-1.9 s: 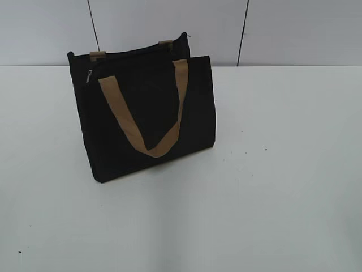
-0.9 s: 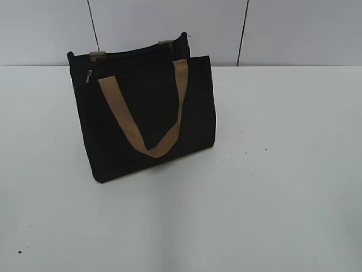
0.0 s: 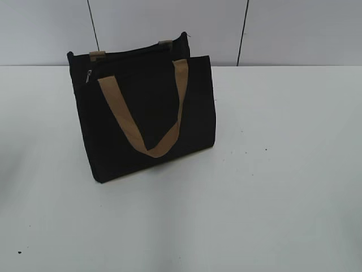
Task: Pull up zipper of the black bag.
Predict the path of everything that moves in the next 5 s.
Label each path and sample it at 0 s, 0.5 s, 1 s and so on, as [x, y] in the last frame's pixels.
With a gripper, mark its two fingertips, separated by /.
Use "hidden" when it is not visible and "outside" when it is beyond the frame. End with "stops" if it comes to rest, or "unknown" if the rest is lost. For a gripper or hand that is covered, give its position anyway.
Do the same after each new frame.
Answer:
metal zipper pull: [89, 76] [89, 76] [89, 76] [89, 76] [89, 76] [89, 76] [89, 76] [89, 76] [87, 77] [77, 72] [73, 70]
robot's left gripper: outside outside [14, 96]/[31, 101] [35, 101]/[46, 111] [60, 106]/[70, 116] [88, 118]/[95, 132] [91, 115]/[97, 127] [91, 118]/[94, 124] [88, 119]/[89, 119] [74, 103]/[75, 104] [66, 101]/[66, 102]
robot's right gripper: outside outside outside outside outside outside outside outside outside outside [277, 43]/[298, 22]

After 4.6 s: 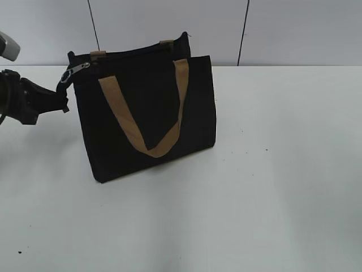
metal zipper pull: [75, 71] [72, 69] [69, 68] [68, 67] [68, 67] [69, 67] [70, 66] [81, 56] [106, 45] [132, 48] [157, 52]
robot's left gripper: [69, 102]/[69, 103] [68, 104]/[68, 104] [71, 104]/[71, 104] [72, 106]/[72, 107] [72, 106]/[72, 107] [72, 106]/[72, 107] [68, 102]/[68, 102] [67, 102]/[67, 102] [62, 104]/[62, 104] [46, 105]/[46, 106] [46, 105]/[46, 106]
robot's right gripper: outside [222, 39]/[243, 20] [95, 47]/[106, 20] [54, 69]/[58, 39] [53, 81]/[57, 52] [57, 89]/[59, 64] [63, 67]/[63, 65] [68, 47]/[68, 47] [108, 34]/[108, 34] [161, 31]/[161, 31] [192, 35]/[192, 35]

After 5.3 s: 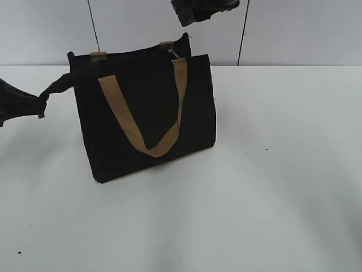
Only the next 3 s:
robot's left gripper: [45, 104]/[46, 106] [19, 90]/[38, 99] outside outside outside stops
robot's right gripper: [185, 29]/[202, 22] [190, 25]/[220, 13] [294, 14]/outside outside outside outside outside

